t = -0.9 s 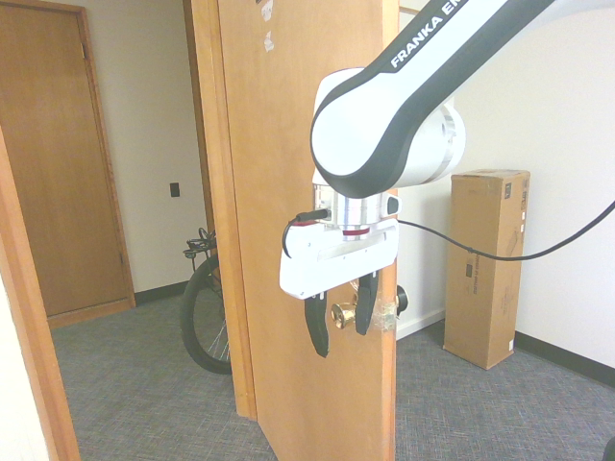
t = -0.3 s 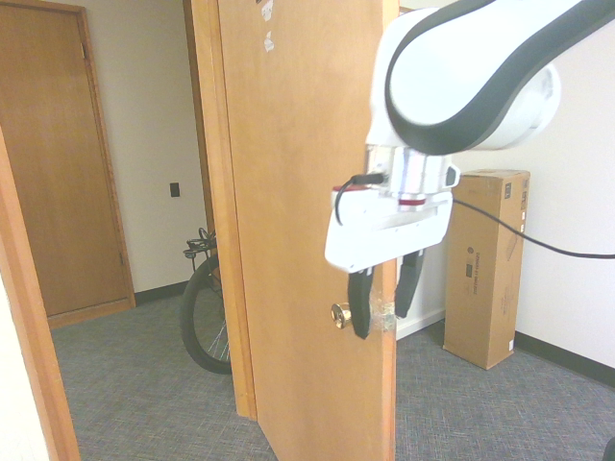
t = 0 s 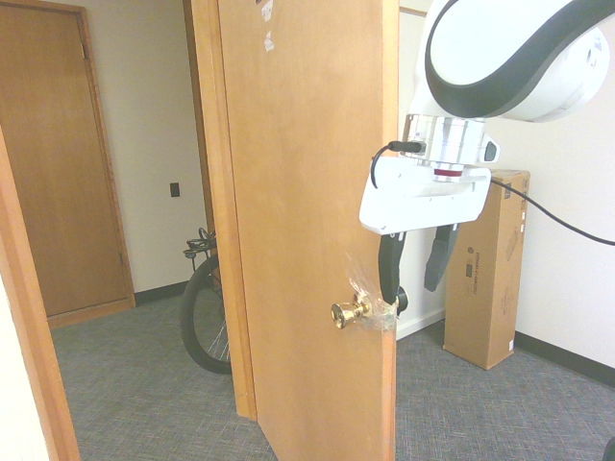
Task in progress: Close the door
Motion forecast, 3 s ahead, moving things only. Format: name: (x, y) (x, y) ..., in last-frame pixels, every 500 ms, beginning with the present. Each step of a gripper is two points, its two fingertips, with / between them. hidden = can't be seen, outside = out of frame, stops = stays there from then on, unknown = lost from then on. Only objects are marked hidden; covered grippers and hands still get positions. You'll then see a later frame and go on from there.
wooden door with brass knob: (313, 227) (313, 227) (313, 227) (303, 226) (293, 225) (266, 226) (168, 231)
white robot gripper with black fingers: (390, 304)/(430, 291) (442, 265)/(480, 264) (496, 234)/(534, 239) (431, 234)/(469, 243) (367, 234)/(404, 247) (282, 234)/(321, 251) (118, 238)/(165, 253)

